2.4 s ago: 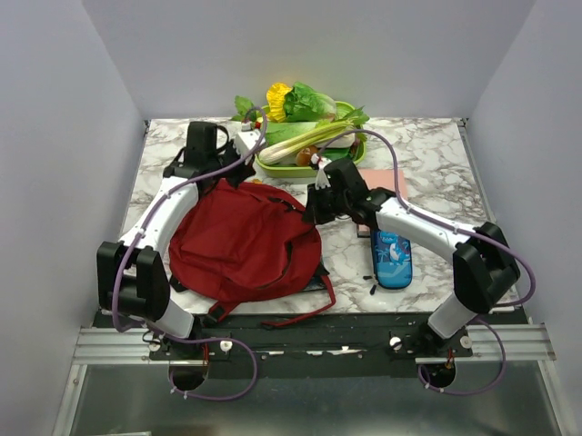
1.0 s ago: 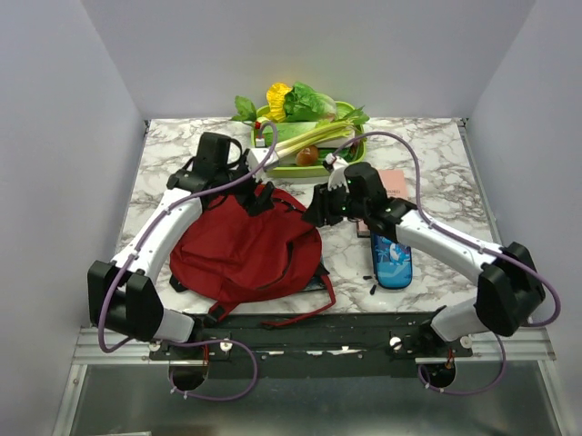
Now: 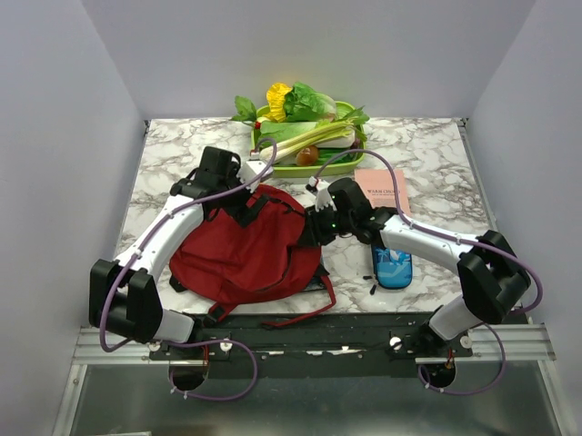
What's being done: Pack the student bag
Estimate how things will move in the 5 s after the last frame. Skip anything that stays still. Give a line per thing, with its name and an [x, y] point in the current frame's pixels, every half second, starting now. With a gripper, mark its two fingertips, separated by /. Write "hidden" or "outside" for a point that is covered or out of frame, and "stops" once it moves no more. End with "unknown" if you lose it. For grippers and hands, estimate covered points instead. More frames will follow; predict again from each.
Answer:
red backpack: [245, 243] [243, 242] [240, 237] [235, 226] [241, 228] [247, 243] [248, 243] [246, 239] [241, 229] [236, 230] [235, 233]
robot's left gripper: [237, 196]/[255, 217] [231, 220]/[248, 238] [238, 223]/[238, 223] [214, 195]/[214, 195] [227, 218]/[227, 218] [234, 229]/[234, 229] [236, 229]/[236, 229] [233, 217]/[233, 217] [218, 160]/[231, 191] [268, 164]/[281, 192] [276, 185]/[280, 211]
robot's right gripper: [298, 243]/[302, 240] [300, 242]/[303, 239] [301, 232]/[305, 230] [306, 223]/[309, 220] [306, 214]/[311, 211] [298, 202]/[312, 194] [274, 208]/[289, 200] [276, 211]/[276, 211] [282, 206]/[282, 206] [289, 247]/[289, 247] [288, 247]/[288, 247]

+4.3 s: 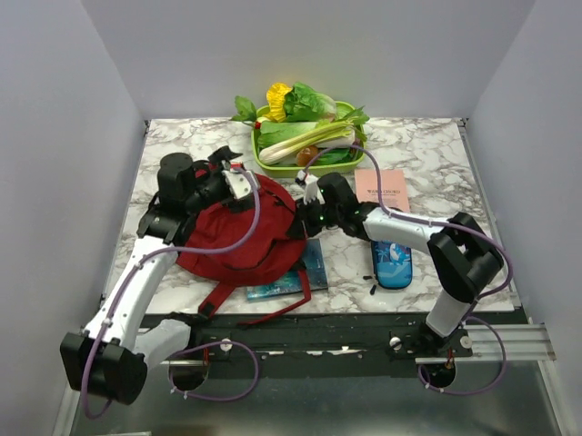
red backpack: [237, 228] [235, 233] [235, 233] [235, 233] [235, 233] [235, 233] [235, 233] [235, 233] [237, 234] [240, 238] [239, 240]
robot's left gripper: [242, 155]/[257, 188] [277, 178]/[286, 205] [276, 194]/[278, 217] [277, 201]/[277, 217] [275, 208]/[274, 223] [279, 212]/[277, 222] [276, 215]/[276, 215] [278, 204]/[278, 204] [280, 202]/[280, 202] [286, 217]/[286, 217] [284, 219]/[284, 219]
robot's right gripper: [287, 233]/[287, 233] [289, 247]/[289, 247] [288, 247]/[288, 247] [289, 248]/[289, 248] [289, 248]/[289, 248] [290, 248]/[290, 248] [291, 247]/[291, 247] [294, 247]/[294, 247] [318, 205]/[327, 205] [288, 191]/[301, 189] [281, 214]/[284, 213]

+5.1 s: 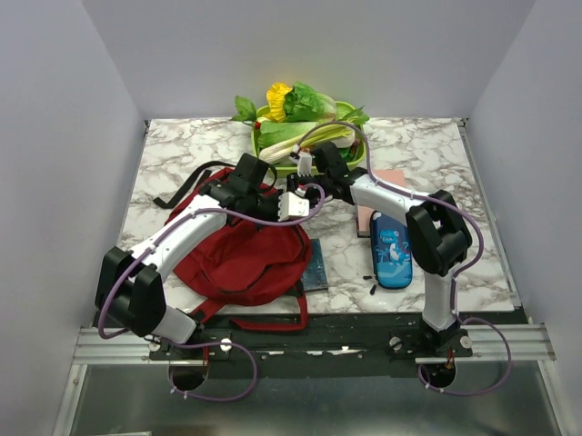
red backpack: [238, 240] [236, 242] [236, 242] [235, 243] [235, 243] [233, 244] [236, 243] [237, 243] [237, 242] [240, 232] [243, 225]
robot's left gripper: [285, 223]/[285, 223] [291, 232]/[291, 232] [290, 239]/[290, 239] [295, 245]/[295, 245] [287, 255]/[287, 255] [275, 259]/[275, 259] [291, 225]/[291, 225] [288, 227]/[288, 227] [282, 233]/[282, 233] [269, 242]/[269, 242] [240, 269]/[240, 269]
robot's right gripper: [280, 213]/[284, 212] [278, 213]/[286, 211] [278, 210]/[282, 210] [276, 204]/[280, 204] [277, 204]/[280, 204] [284, 197]/[298, 196] [290, 223]/[305, 223] [283, 228]/[284, 228] [282, 227]/[282, 227] [303, 207]/[303, 207] [306, 188]/[306, 188]

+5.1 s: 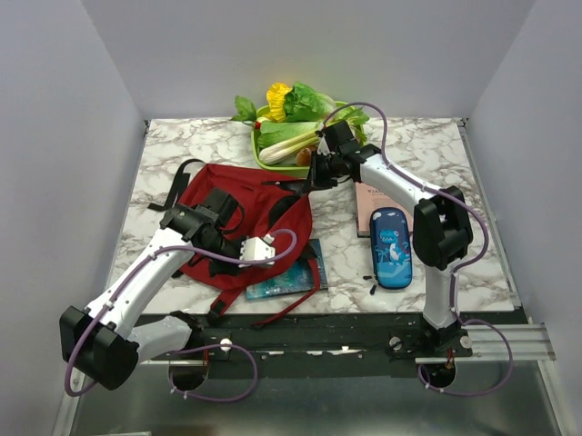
red backpack: [244, 223] [247, 225] [248, 227] [248, 229] [244, 227] [222, 210] [223, 217] [222, 219] [218, 216] stops
robot's left gripper: [236, 276]/[236, 276] [235, 277]/[232, 302] [277, 203]/[290, 229] [286, 207]/[297, 227] [270, 192]/[270, 192] [194, 128]/[194, 128] [202, 185]/[202, 185] [200, 179]/[214, 196] [291, 221]/[292, 255] [292, 264]/[288, 294] [287, 267]/[281, 297]
robot's right gripper: [306, 189]/[306, 189] [311, 191]/[311, 191] [311, 197]/[311, 197] [311, 199]/[311, 199] [308, 203]/[308, 203] [264, 211]/[264, 211] [281, 241]/[296, 238] [305, 236]/[322, 233] [307, 234]/[323, 232] [299, 234]/[311, 232] [308, 250]/[316, 248]

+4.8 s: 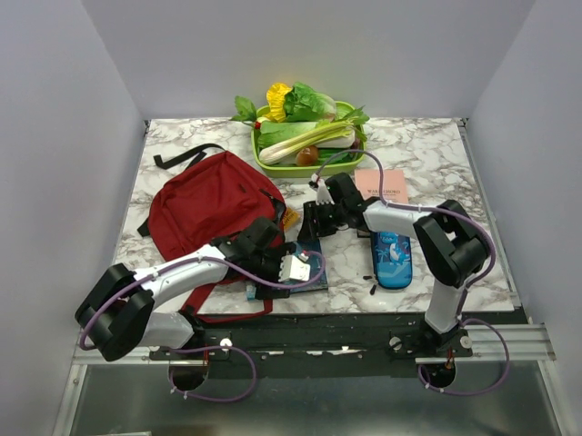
teal book: [286, 270] [299, 272] [306, 272] [307, 271] [309, 267] [310, 263] [312, 258] [307, 257] [301, 258] stops
orange and blue book: [267, 206] [270, 203] [272, 201] [273, 201] [274, 199] [276, 197] stops
robot's left gripper: [286, 266]/[281, 296] [295, 267]/[287, 296] [298, 256]/[293, 286] [291, 255]/[288, 286] [303, 265]/[292, 294] [319, 263]/[309, 291] [301, 248]/[293, 277] [314, 182]/[317, 212] [309, 192]/[314, 224] [294, 239]/[294, 271] [296, 256]/[297, 284]
robot's right gripper: [299, 239]/[308, 236] [324, 259]/[330, 258] [314, 246]/[327, 240] [314, 250]/[326, 246] [312, 253]/[323, 249] [316, 249]/[325, 246] [321, 251]/[329, 248] [311, 271]/[322, 269] [318, 265]/[331, 262] [315, 218]/[328, 217] [311, 222]/[322, 221]

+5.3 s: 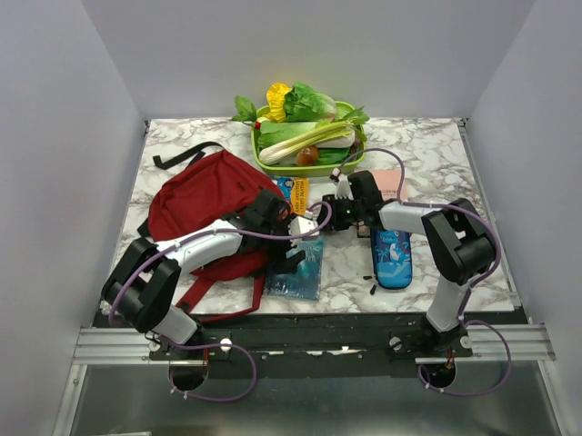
red backpack: [216, 214] [210, 213] [205, 211] [200, 210] stops
teal book: [296, 261] [294, 264] [292, 268] [290, 272] [290, 272] [290, 272] [290, 271] [290, 270] [287, 264] [281, 250] [283, 242]
robot's left gripper: [292, 245]/[297, 269] [261, 239]/[267, 262] [271, 233]/[278, 255] [280, 245]/[286, 257] [286, 250]/[298, 263] [270, 235]/[287, 248] [266, 246]/[285, 257] [282, 243]/[299, 253] [286, 232]/[300, 245] [295, 220]/[306, 235] [293, 209]/[305, 226]
robot's right gripper: [312, 229]/[320, 228] [323, 238]/[326, 238] [325, 240]/[341, 241] [310, 261]/[326, 265] [308, 260]/[323, 264] [309, 260]/[323, 264] [309, 261]/[322, 265] [309, 264]/[322, 269] [306, 267]/[319, 273] [298, 265]/[310, 272] [293, 249]/[306, 257]

